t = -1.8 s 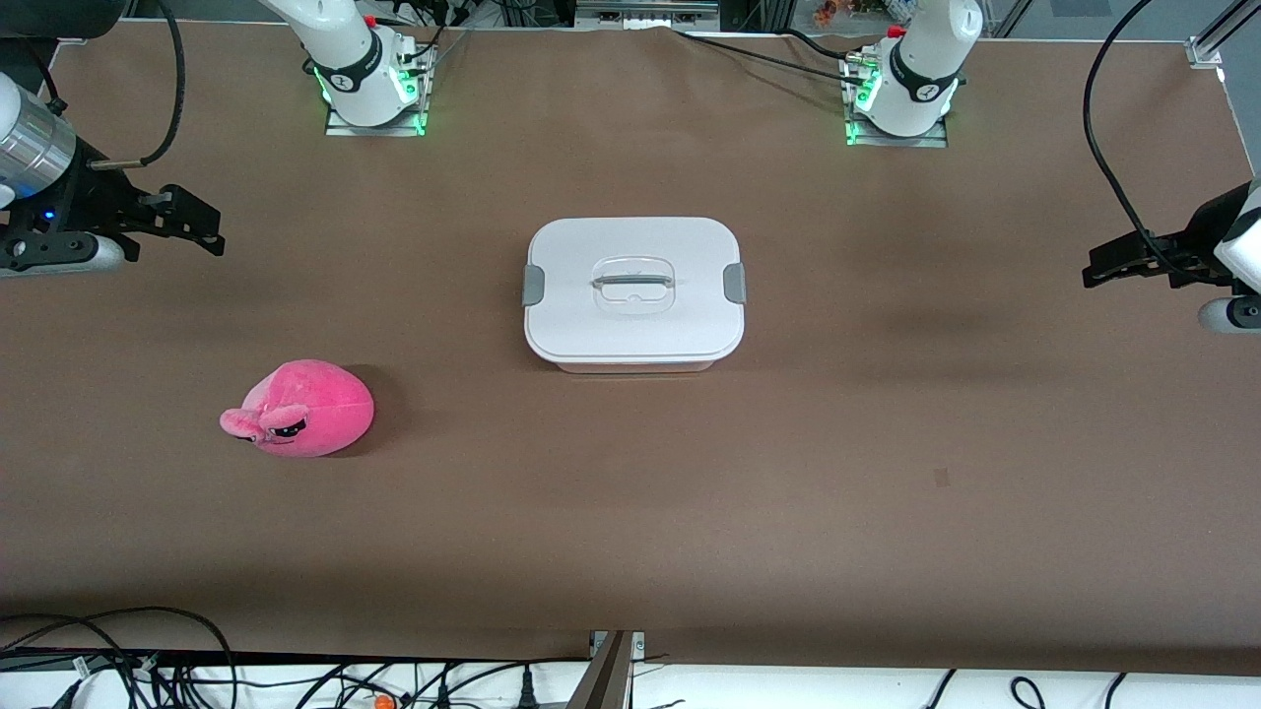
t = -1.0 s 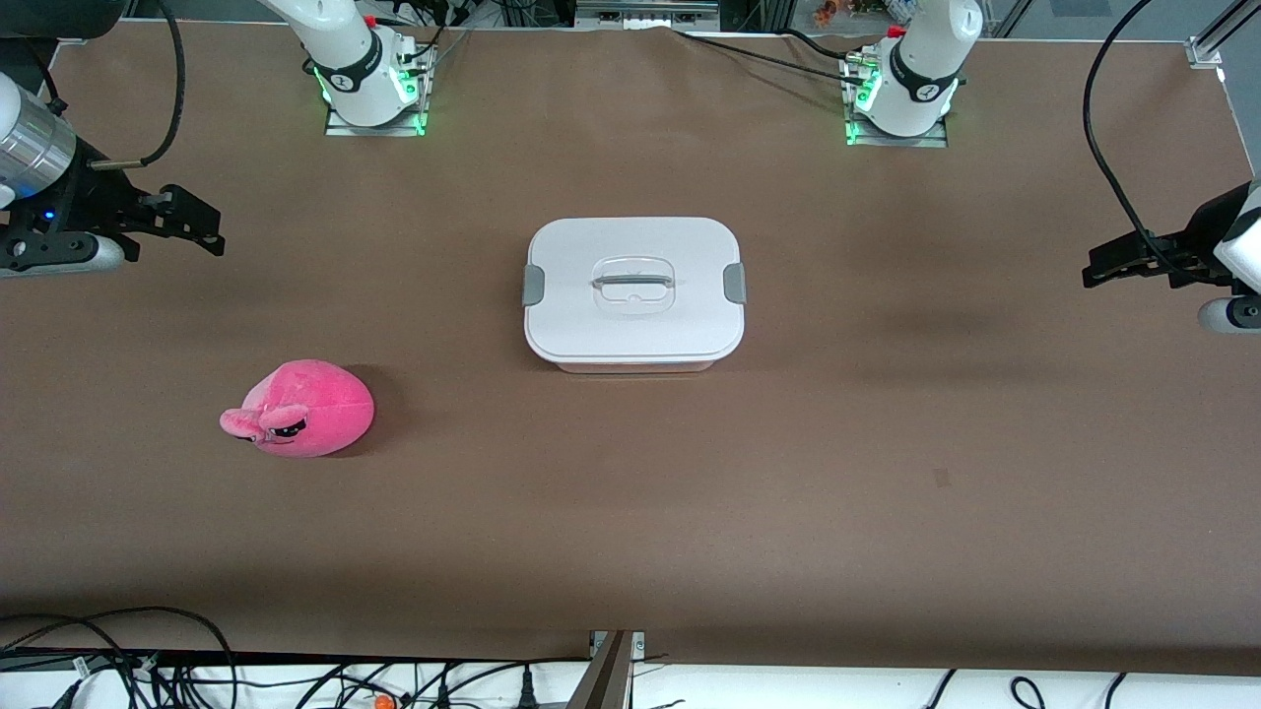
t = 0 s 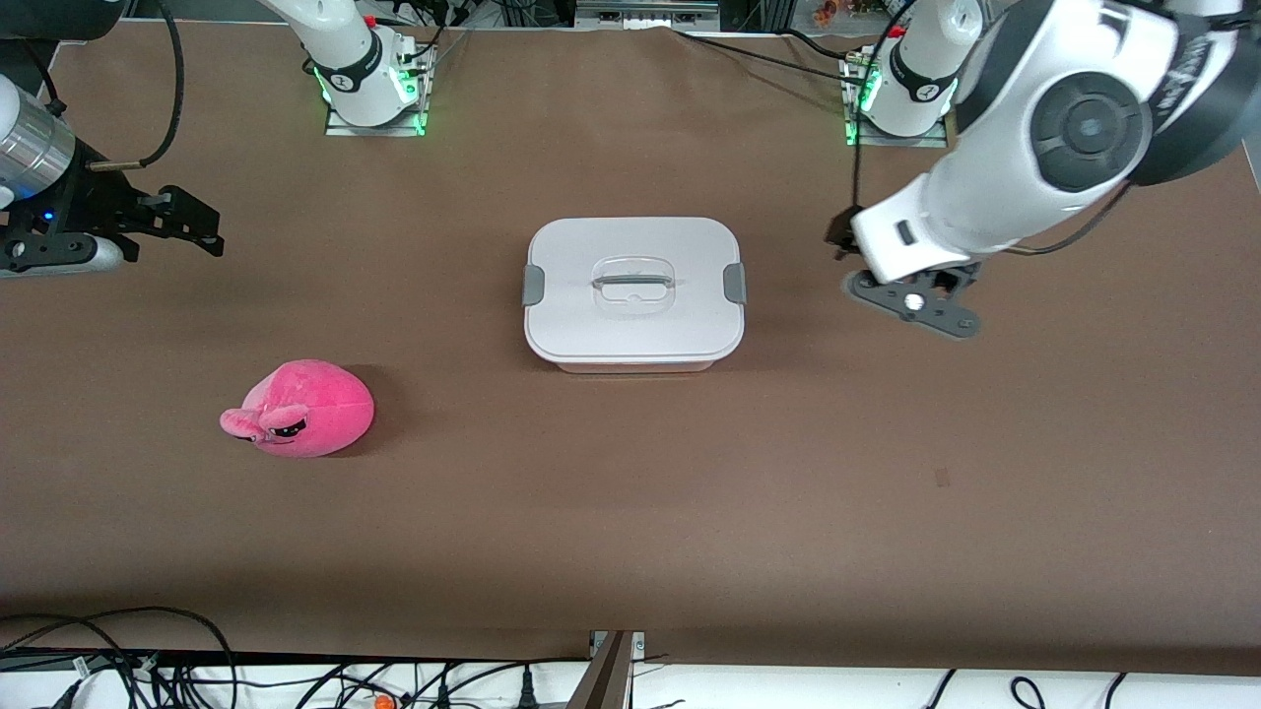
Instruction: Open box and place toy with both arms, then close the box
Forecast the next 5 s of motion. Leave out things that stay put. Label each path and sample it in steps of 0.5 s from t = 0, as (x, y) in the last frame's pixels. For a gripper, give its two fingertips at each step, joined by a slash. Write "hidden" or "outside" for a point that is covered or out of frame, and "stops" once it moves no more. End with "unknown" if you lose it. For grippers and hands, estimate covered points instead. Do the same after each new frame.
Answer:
white box lid with handle: (634, 289) (634, 289) (634, 289) (634, 289) (634, 289) (634, 289) (634, 288) (636, 288) (721, 308) (848, 332) (1006, 347)
pink plush toy: (302, 408) (302, 408) (302, 408) (302, 408) (302, 408) (302, 408) (302, 408) (303, 408) (309, 406) (325, 395) (430, 341)
robot's left gripper: (845, 253)/(914, 280) (709, 226)/(759, 273) (650, 244)/(678, 297) (627, 267)/(645, 317) (631, 260)/(645, 310) (632, 264)/(638, 298) (637, 273)/(638, 278) (637, 271)/(638, 275) (698, 280)/(699, 285) (881, 319)/(883, 324) (1036, 343)/(1037, 348)
robot's right gripper: (139, 255)/(217, 250) (138, 255)/(216, 250) (136, 264)/(214, 260) (199, 324)/(268, 320) (215, 357)/(277, 345) (228, 379)/(286, 368) (241, 389)/(296, 380) (266, 392)/(300, 387) (281, 392)/(286, 391) (298, 377)/(303, 376) (392, 335)/(396, 332)

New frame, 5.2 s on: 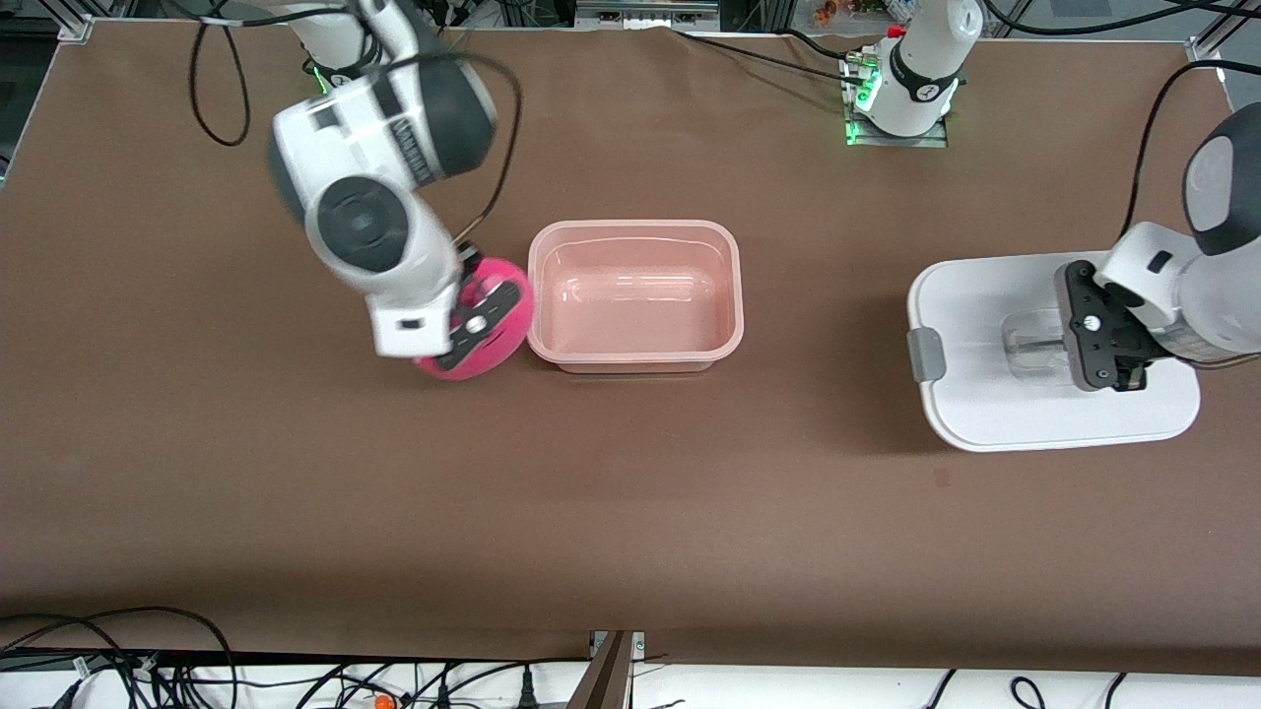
white box lid with handle: (1054, 351) (1086, 349) (1088, 349) (1088, 349) (1088, 349) (1087, 349) (1080, 349) (977, 342) (838, 332) (702, 307) (653, 298)
pink plush toy: (473, 319) (551, 285) (584, 279) (596, 302) (629, 311) (654, 313) (656, 310) (656, 309) (656, 309) hidden hidden
robot's left gripper: (1067, 342)/(1067, 347) (1106, 339)/(1107, 344) (1108, 339)/(1109, 345) (1107, 339)/(1108, 345) (1107, 339)/(1107, 345) (1106, 339)/(1107, 345) (1104, 340)/(1105, 345) (998, 335)/(997, 341) (850, 323)/(849, 328) (711, 293)/(711, 298) (660, 286)/(659, 291)
robot's right gripper: (434, 309)/(438, 305) (538, 254)/(540, 250) (577, 255)/(579, 250) (588, 285)/(590, 281) (631, 300)/(641, 281) (665, 313)/(697, 276) (625, 338)/(671, 302) (464, 325)/(534, 299) (287, 273)/(363, 262) (195, 240)/(268, 237) (174, 241)/(248, 240)

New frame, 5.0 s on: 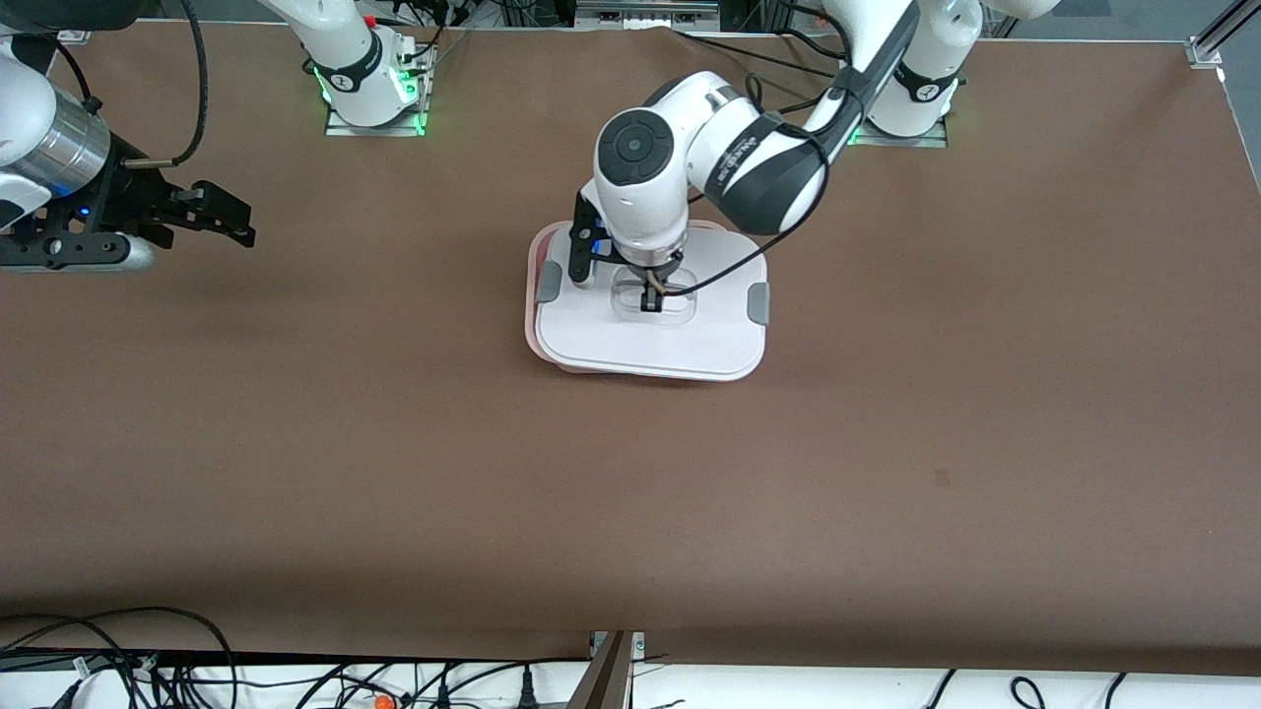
robot's right gripper: (173, 241)/(248, 241) (138, 247)/(214, 247) (145, 252)/(220, 251) (150, 256)/(225, 255) (162, 256)/(237, 253) stops

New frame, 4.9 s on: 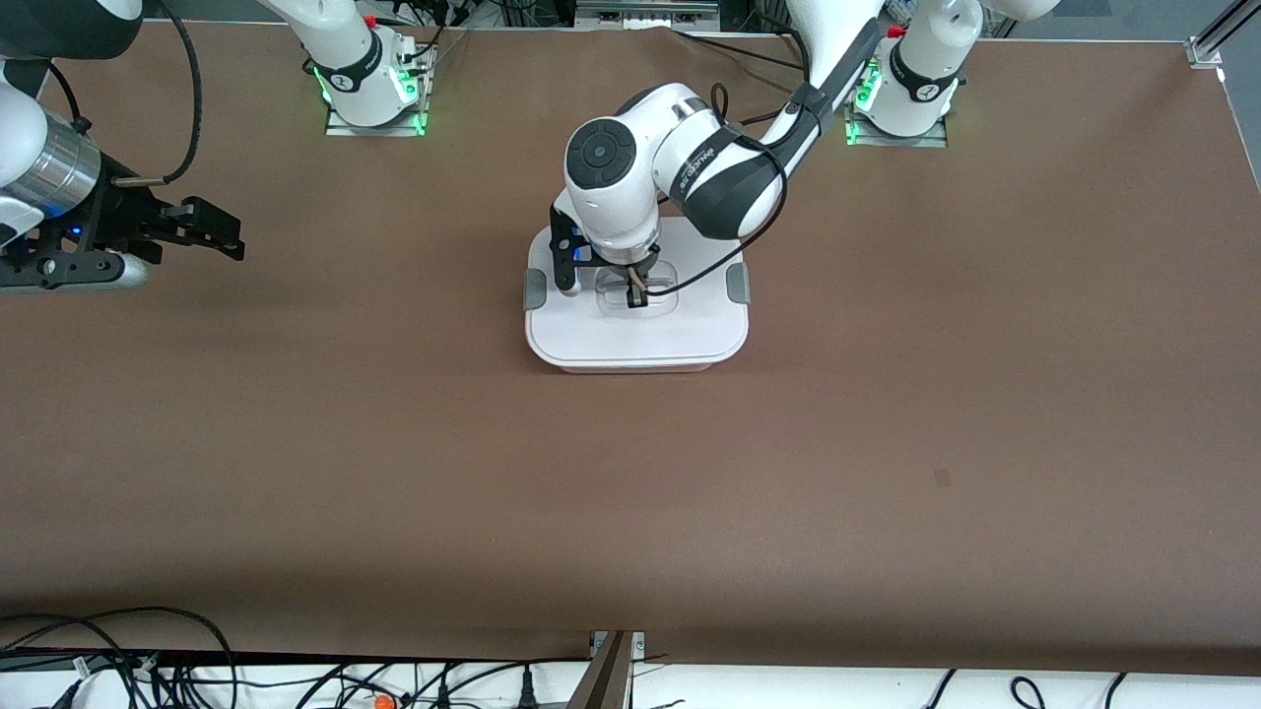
robot's left gripper: (641, 283)/(641, 287) (640, 284)/(641, 288) (640, 283)/(640, 287) (638, 281)/(639, 285) (638, 276)/(638, 280) (638, 276)/(638, 280) (641, 272)/(642, 291) (678, 290)/(693, 348) (817, 352)/(858, 411) (1009, 378)/(1083, 429) (1122, 302)/(1209, 331)

